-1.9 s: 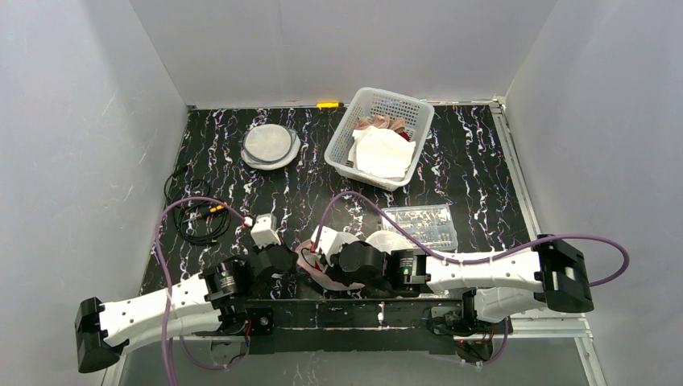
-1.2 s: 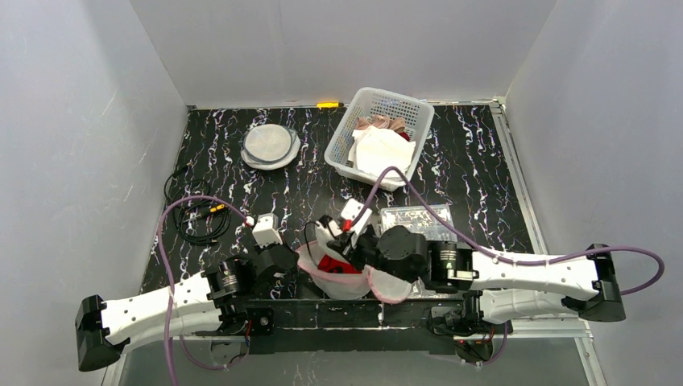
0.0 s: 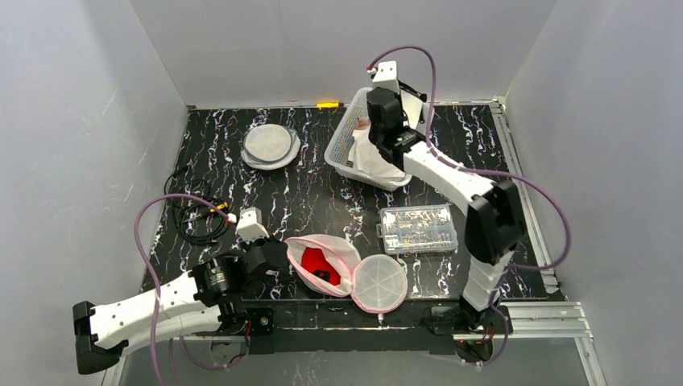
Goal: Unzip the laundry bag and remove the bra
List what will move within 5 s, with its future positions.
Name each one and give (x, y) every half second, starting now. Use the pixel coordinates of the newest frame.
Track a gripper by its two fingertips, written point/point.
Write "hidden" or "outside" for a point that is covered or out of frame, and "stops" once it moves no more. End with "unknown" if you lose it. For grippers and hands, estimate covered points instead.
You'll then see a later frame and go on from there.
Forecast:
white bra with black straps: (407, 109) (392, 115) (386, 118) (380, 121) stops
red bra with black straps: (320, 265) (320, 265) (320, 265) (320, 265) (321, 268) (322, 271) (326, 275) (330, 276) (329, 276) (325, 277) (322, 276)
robot's left gripper: (284, 243)/(286, 243) (285, 243)/(286, 243) (286, 244)/(287, 243) (285, 245)/(286, 244) (286, 255)/(287, 255) (287, 266)/(288, 266) (290, 279)/(304, 274) (294, 278)/(311, 271) (306, 278)/(312, 277) (305, 280)/(306, 280) (304, 279)/(305, 279)
robot's right gripper: (393, 100)/(393, 100) (380, 112)/(380, 112) (365, 123)/(383, 118) (357, 83)/(389, 78) (328, 221)/(346, 207) (316, 273)/(331, 257) (317, 283)/(332, 266) (322, 288)/(338, 271) (320, 286)/(338, 269) (317, 286)/(336, 268) (312, 283)/(329, 267)

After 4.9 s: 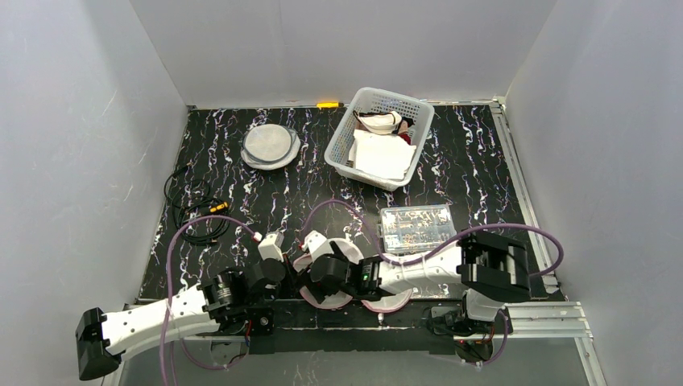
red bra with black straps: (322, 276) (323, 275) (321, 274) (319, 272) (319, 271) hidden hidden hidden hidden (315, 271) (335, 230)
robot's left gripper: (305, 279)/(306, 279) (302, 281)/(303, 280) (300, 280)/(301, 280) (303, 277)/(304, 277) (304, 277)/(305, 277) (304, 277)/(305, 277) (305, 277)/(306, 277) (305, 277)/(306, 277) (301, 275)/(302, 275) (299, 264)/(300, 264) (298, 262)/(299, 262)
robot's right gripper: (312, 286)/(330, 268) (330, 272)/(331, 270) (320, 283)/(336, 267) (309, 284)/(325, 267) (311, 280)/(330, 264) (305, 274)/(327, 258) (307, 273)/(324, 260) (317, 266)/(317, 265) (316, 276)/(316, 276) (317, 289)/(317, 289) (327, 246)/(327, 246)

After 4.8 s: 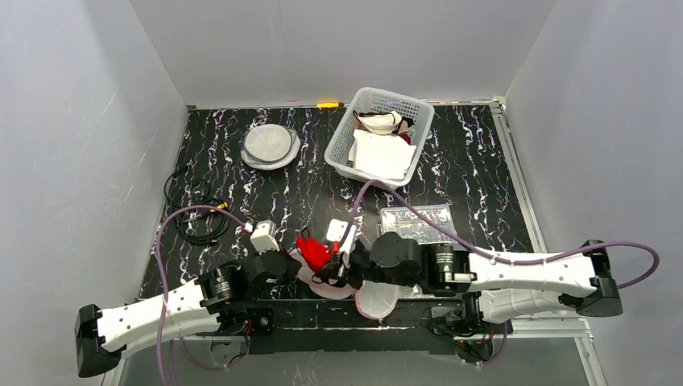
white mesh laundry bag with pink trim: (346, 280) (345, 274) (341, 270) (338, 269) (338, 269) (337, 269) (337, 269) (337, 269) (336, 268) (329, 267) (327, 267)
red bra with black straps: (318, 256) (369, 177) (416, 135) (395, 135) (389, 140) (387, 145) (379, 149) stops
robot's left gripper: (299, 262)/(300, 262) (294, 260)/(295, 260) (286, 256)/(287, 255) (285, 253)/(286, 252) (283, 254)/(284, 254) (283, 256)/(284, 255) (282, 257)/(283, 256) (284, 254)/(285, 254) (283, 253)/(284, 253) (273, 257)/(274, 256) (272, 258)/(273, 258)
robot's right gripper: (321, 266)/(321, 266) (350, 198)/(350, 198) (392, 127)/(392, 127) (378, 135)/(378, 135) (369, 144)/(371, 143) (357, 148)/(377, 142) (359, 129)/(385, 126) (373, 143)/(386, 144) (387, 176)/(406, 177) (389, 250)/(408, 254) (379, 268)/(393, 273)

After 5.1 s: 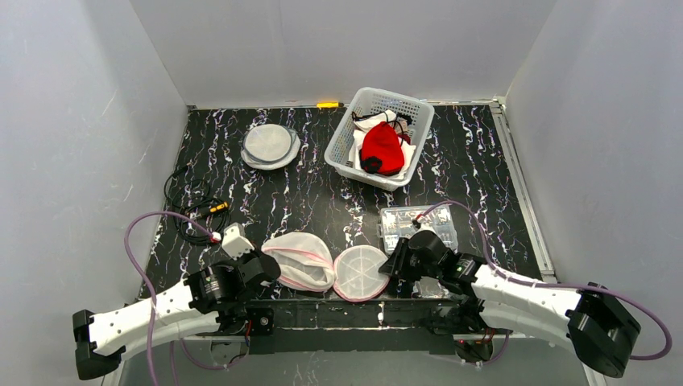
white mesh laundry bag with pink trim: (327, 267) (326, 239) (339, 220) (343, 193) (344, 190) (348, 201) (353, 201) (353, 207) (348, 211) stops
robot's left gripper: (272, 259)/(273, 258) (281, 244)/(283, 244) (292, 235)/(295, 234) (311, 229)/(315, 228) (308, 233)/(312, 232) (310, 226)/(314, 225) (315, 197)/(319, 196) (303, 239)/(316, 236) (305, 245)/(320, 241) (314, 241)/(328, 238) (314, 234)/(315, 234)
robot's right gripper: (380, 269)/(387, 271) (375, 210)/(375, 210) (386, 199)/(386, 199) (383, 178)/(383, 178) (379, 187)/(379, 187) (391, 168)/(391, 168) (385, 154)/(385, 154) (389, 189)/(389, 189) (370, 191)/(370, 191) (370, 191)/(370, 191) (379, 188)/(379, 188)

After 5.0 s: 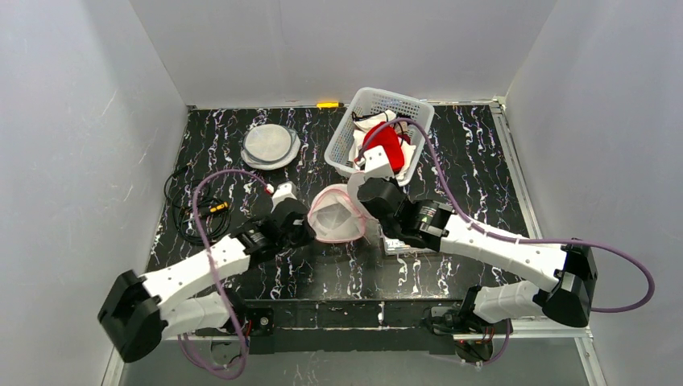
white mesh laundry bag with pink trim: (344, 209) (333, 221) (322, 226) (313, 229) (312, 229) (310, 232) (307, 234) (307, 235) (308, 235) (316, 243) (323, 244)
robot's left gripper: (313, 233)/(315, 232) (301, 246)/(302, 245) (303, 247)/(304, 247) (301, 250)/(302, 250) (296, 253)/(297, 252) (289, 257)/(292, 256) (269, 256)/(290, 251) (273, 260)/(292, 253) (286, 255)/(289, 253) (292, 242)/(293, 241) (297, 235)/(299, 234)
robot's right gripper: (380, 188)/(380, 188) (371, 193)/(371, 193) (346, 200)/(346, 200) (321, 214)/(321, 214) (300, 230)/(310, 224) (299, 230)/(317, 221) (333, 234)/(354, 223) (335, 238)/(355, 229) (337, 236)/(357, 228) (349, 230)/(370, 222) (363, 224)/(384, 218)

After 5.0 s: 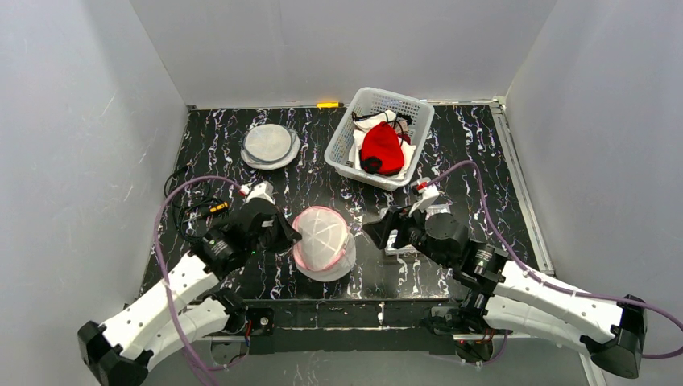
robot's left gripper: (299, 236)/(300, 236) (304, 246)/(305, 246) (304, 245)/(306, 245) (304, 246)/(305, 245) (305, 245)/(306, 244) (306, 246)/(309, 245) (304, 245)/(312, 242) (290, 243)/(303, 240) (330, 241)/(332, 241) (326, 245)/(327, 245) (326, 247)/(327, 246)
robot's right gripper: (364, 225)/(384, 218) (356, 236)/(374, 231) (346, 234)/(366, 229) (343, 232)/(362, 226) (340, 237)/(356, 232) (354, 239)/(362, 237) (352, 242)/(361, 240) (351, 242)/(363, 238) (336, 245)/(345, 240) (340, 250)/(349, 246) (339, 250)/(347, 247)

